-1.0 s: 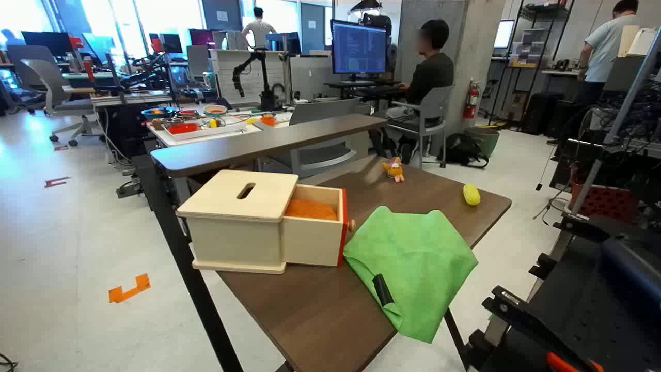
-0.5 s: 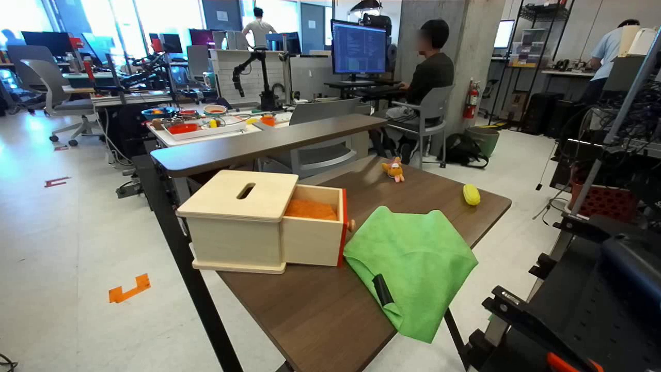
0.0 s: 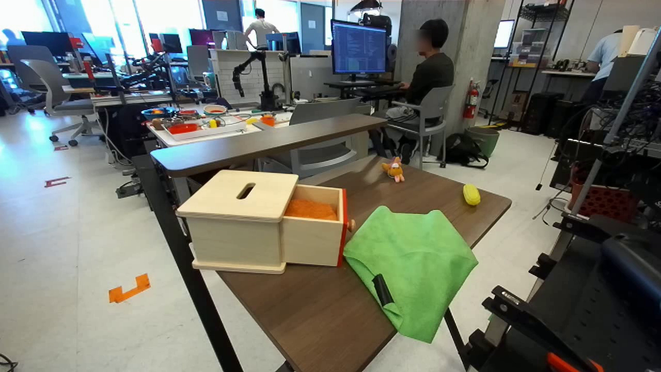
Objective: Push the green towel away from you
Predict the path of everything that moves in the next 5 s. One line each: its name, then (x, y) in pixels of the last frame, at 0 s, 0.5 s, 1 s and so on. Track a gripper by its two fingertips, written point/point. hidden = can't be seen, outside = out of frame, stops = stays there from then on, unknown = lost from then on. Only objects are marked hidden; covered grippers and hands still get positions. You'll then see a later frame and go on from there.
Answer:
green towel: (411, 267) (411, 267) (411, 267) (411, 266) (409, 259) (407, 249) (406, 228) (403, 211) (390, 205) (377, 200) (368, 196)
gripper: outside outside (539, 122)/(488, 112) (471, 206)/(419, 203) (436, 267)/(389, 268) (424, 261)/(380, 260) (426, 240)/(385, 237) (415, 225)/(377, 220) (391, 219)/(355, 211) (369, 214)/(336, 204) (378, 201)/(344, 192)

